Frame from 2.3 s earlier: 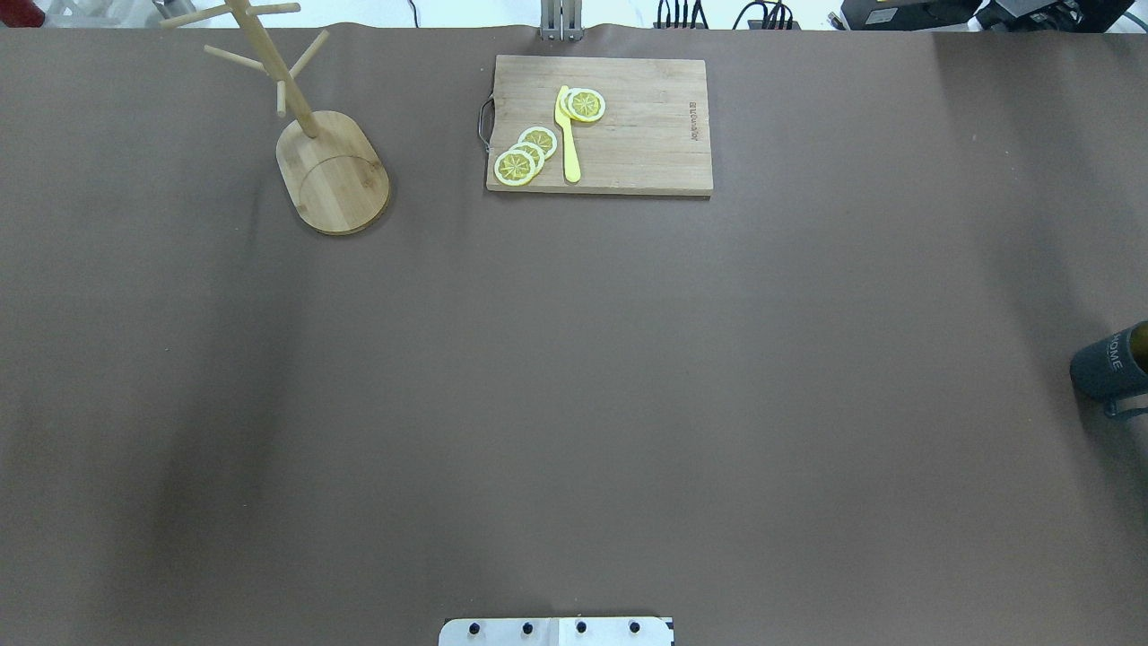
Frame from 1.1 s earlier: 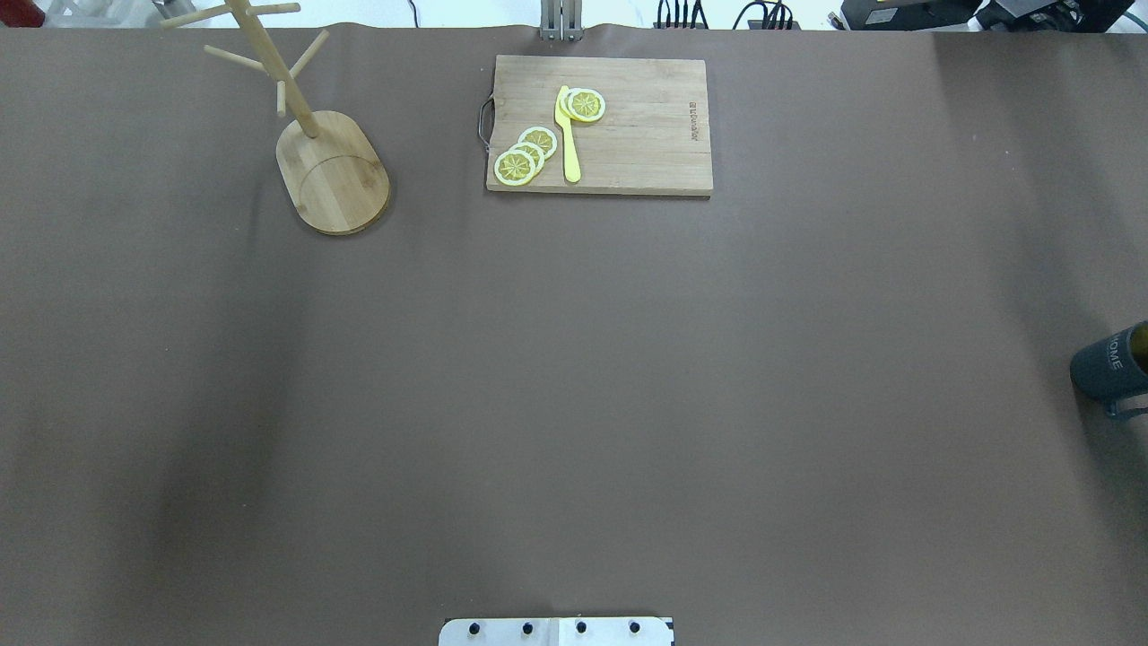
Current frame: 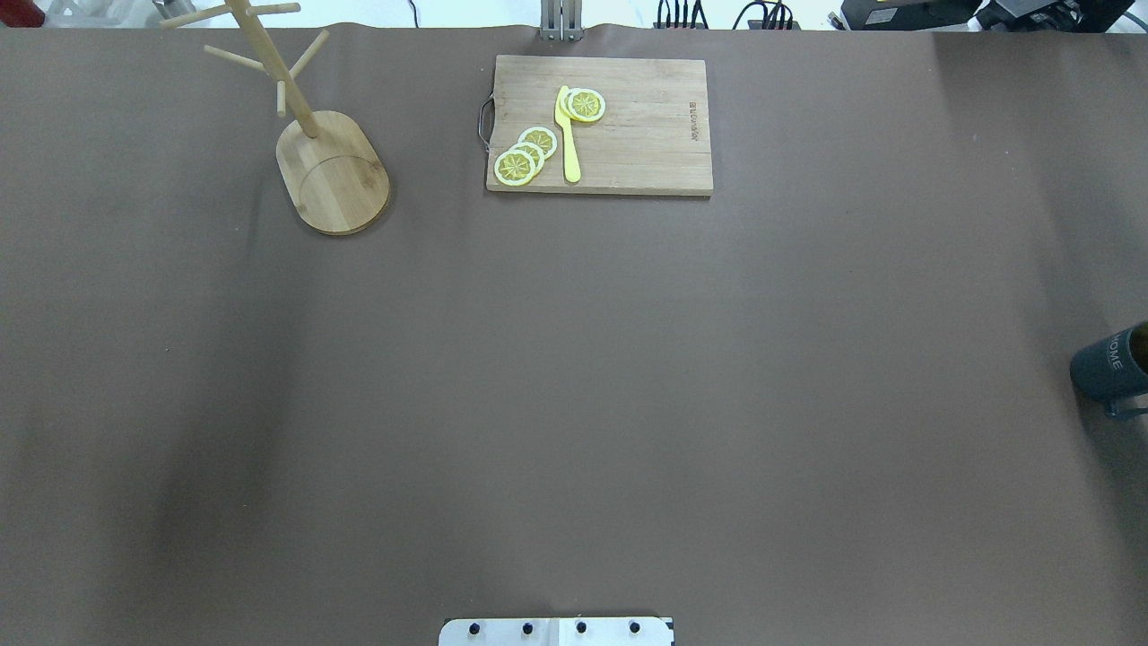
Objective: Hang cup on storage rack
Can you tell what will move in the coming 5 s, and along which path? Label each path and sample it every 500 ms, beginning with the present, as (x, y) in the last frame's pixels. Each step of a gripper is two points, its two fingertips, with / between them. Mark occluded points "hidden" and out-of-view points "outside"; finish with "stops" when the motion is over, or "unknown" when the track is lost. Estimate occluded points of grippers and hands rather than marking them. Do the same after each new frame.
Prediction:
dark teal mug: (1116, 366) (1116, 366) (1116, 366) (1115, 365) (1111, 356) (1096, 328) (979, 277) (750, 304) (635, 342) (590, 369) (581, 384)
robot's right gripper: outside outside outside outside outside (1146, 319)/outside (1016, 269)/(1019, 269) (783, 300)/(787, 301) (667, 343)/(671, 343) (619, 371)/(622, 371) (609, 393)/(613, 393)

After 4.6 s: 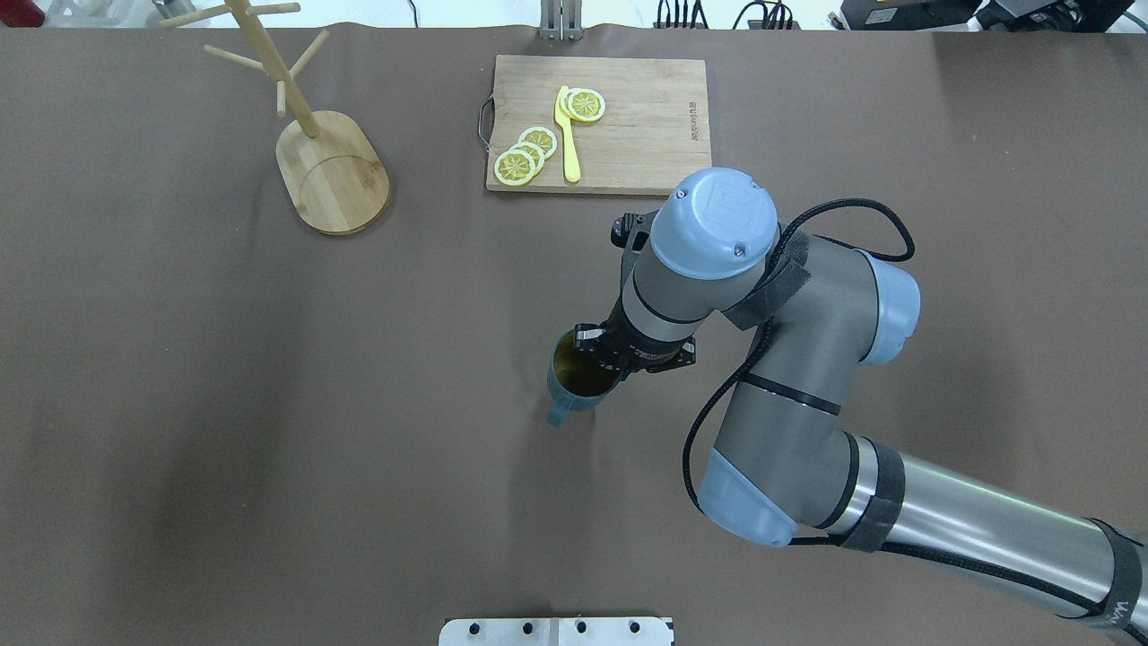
dark teal mug: (585, 371) (581, 385) (578, 395) stops
robot's left gripper: outside outside outside outside outside outside outside (74, 82)/(116, 121) (208, 127)/(245, 167) (320, 212)/(354, 257) (410, 299)/(448, 347)
robot's right gripper: (617, 374)/(621, 374) (609, 394)/(613, 394) (608, 397)/(615, 398) (590, 373)/(635, 378) (616, 308)/(693, 325) (644, 293)/(720, 311) (696, 275)/(772, 295) (771, 261)/(847, 278) (827, 258)/(902, 270) (897, 258)/(972, 261) (992, 240)/(1066, 237)

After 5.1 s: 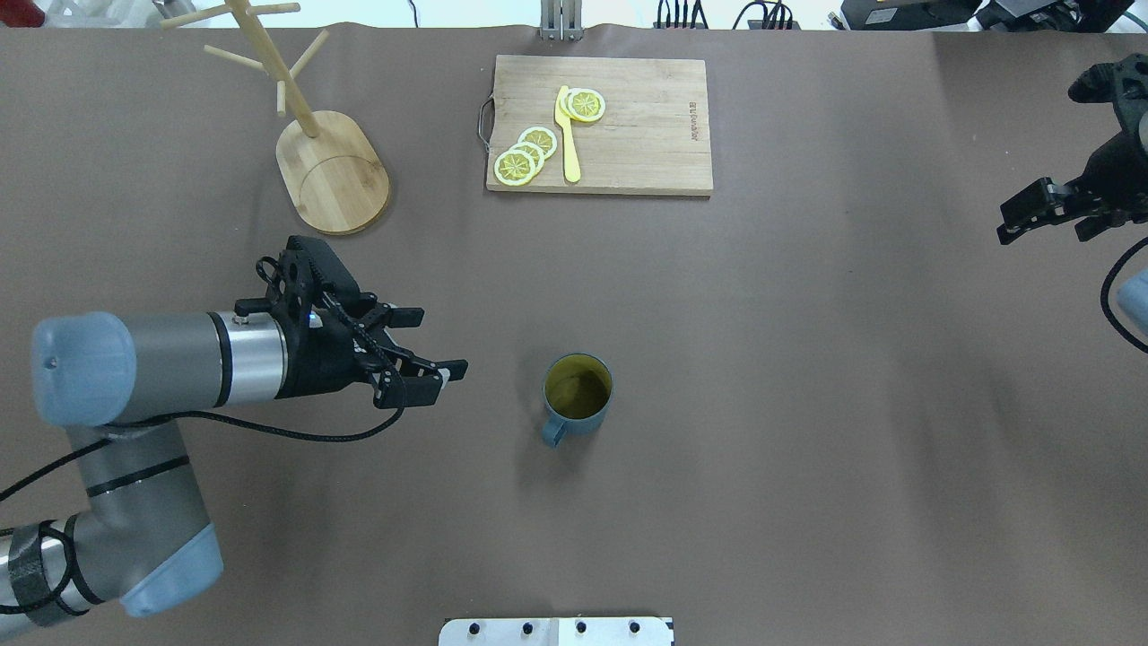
dark teal mug: (578, 395) (578, 395) (578, 395) (578, 395) (578, 395) (578, 395) (578, 395) (578, 395) (580, 393) (592, 394) (593, 375)
robot's left gripper: (422, 317)/(462, 365) (452, 359)/(498, 408) (482, 409)/(532, 458) (492, 424)/(541, 472) (520, 422)/(569, 470) (522, 411)/(570, 458) (523, 403)/(569, 448) (529, 405)/(570, 444) (545, 411)/(568, 433) (564, 417)/(575, 428) (568, 412)/(579, 420)
robot's right gripper: (1005, 237)/(1079, 234) (1018, 231)/(1091, 227) (1021, 227)/(1095, 223) (1025, 228)/(1099, 224) (1026, 227)/(1099, 223) (1024, 228)/(1097, 223) (1024, 227)/(1098, 223) (1035, 227)/(1108, 223) (1061, 219)/(1135, 213) (1071, 214)/(1145, 210) (1071, 214)/(1145, 210)

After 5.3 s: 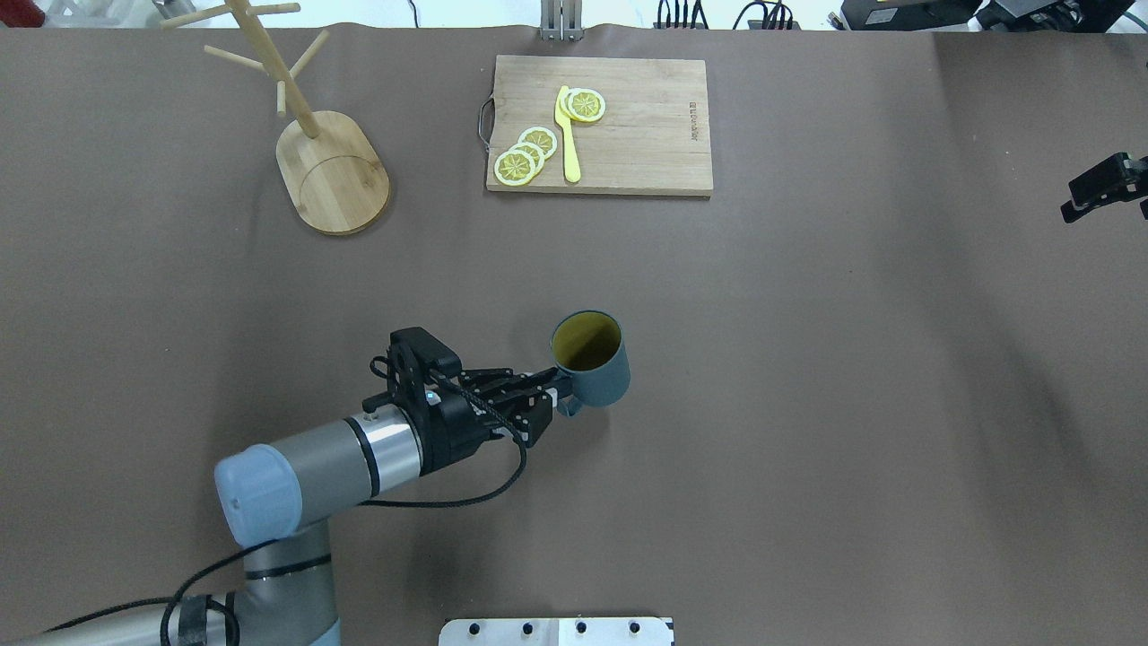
dark teal mug: (590, 359) (542, 288) (481, 227) (416, 165) (378, 113) (355, 71) (334, 35) (316, 15) (306, 10) (297, 8) (291, 12)
robot's left gripper: (558, 376)/(568, 383) (508, 288)/(517, 292) (441, 236)/(448, 234) (361, 165)/(365, 157) (332, 111)/(334, 95) (311, 75)/(309, 56) (279, 27)/(272, 7) (268, 16)/outside (266, 20)/(258, 1) (252, 14)/outside (248, 18)/(238, 0)
robot's right gripper: (1072, 214)/(1146, 210) (1072, 215)/(1146, 211) (1070, 212)/(1144, 208) (1068, 209)/(1142, 204) (1070, 205)/(1145, 200) (1077, 196)/outside (1079, 191)/outside (1079, 189)/outside (1082, 187)/outside (1090, 184)/outside (1106, 184)/outside

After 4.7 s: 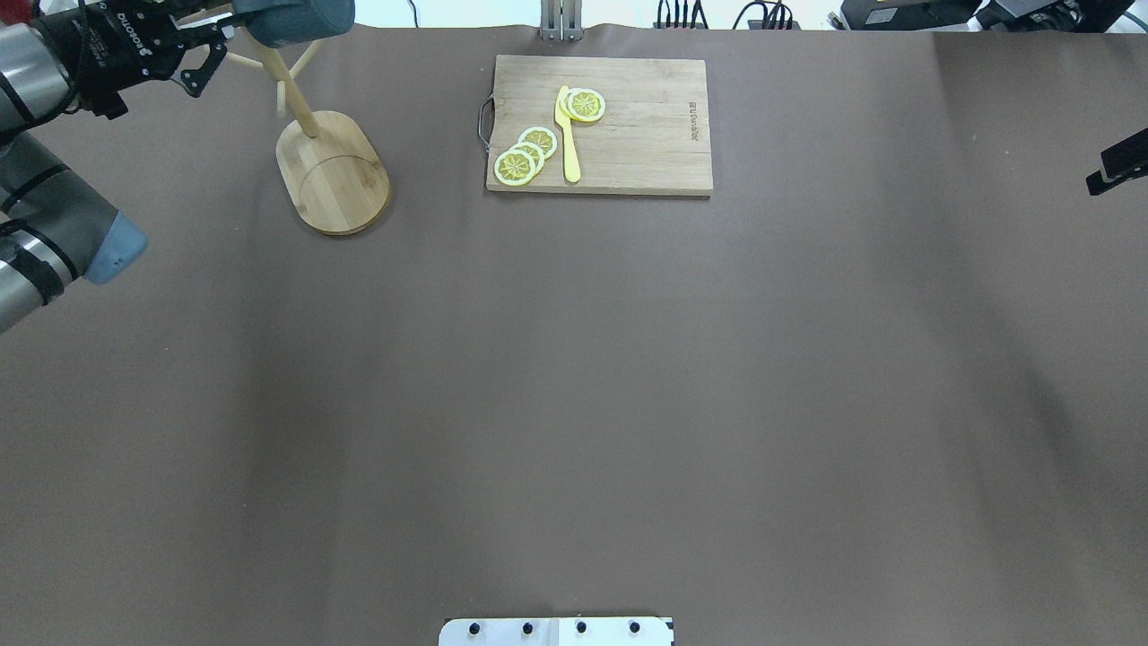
robot's left gripper: (250, 15)/outside (248, 20)/(238, 3) (248, 23)/(238, 7) (247, 32)/(236, 13) (253, 41)/(233, 6) (247, 49)/(221, 4) (222, 72)/(193, 17) (193, 95)/(169, 45) (162, 114)/(148, 76) (132, 128)/(133, 108) (47, 98)/(70, 95)
robot's right gripper: (1098, 186)/outside (1107, 183)/outside (1109, 181)/outside (1108, 180)/outside (1107, 181)/outside (1105, 180)/outside (1103, 180)/outside (1103, 181)/outside (1101, 181)/outside (1100, 182)/outside (1142, 175)/outside

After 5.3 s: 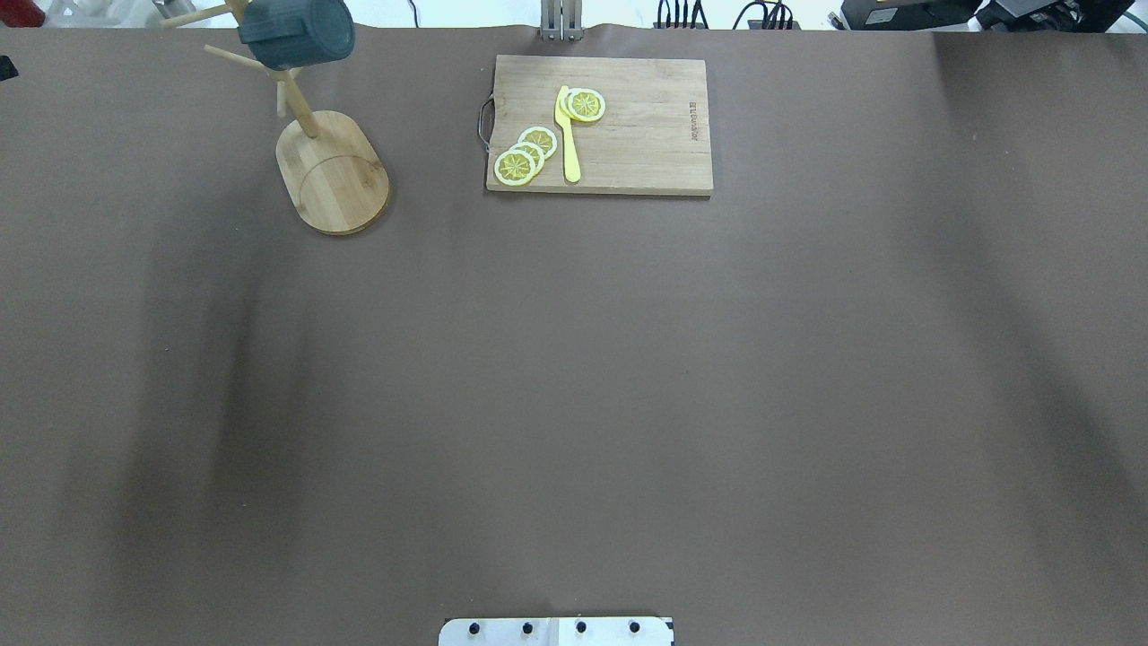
robot's left gripper: outside/(7, 66) outside outside outside outside outside outside outside outside outside outside

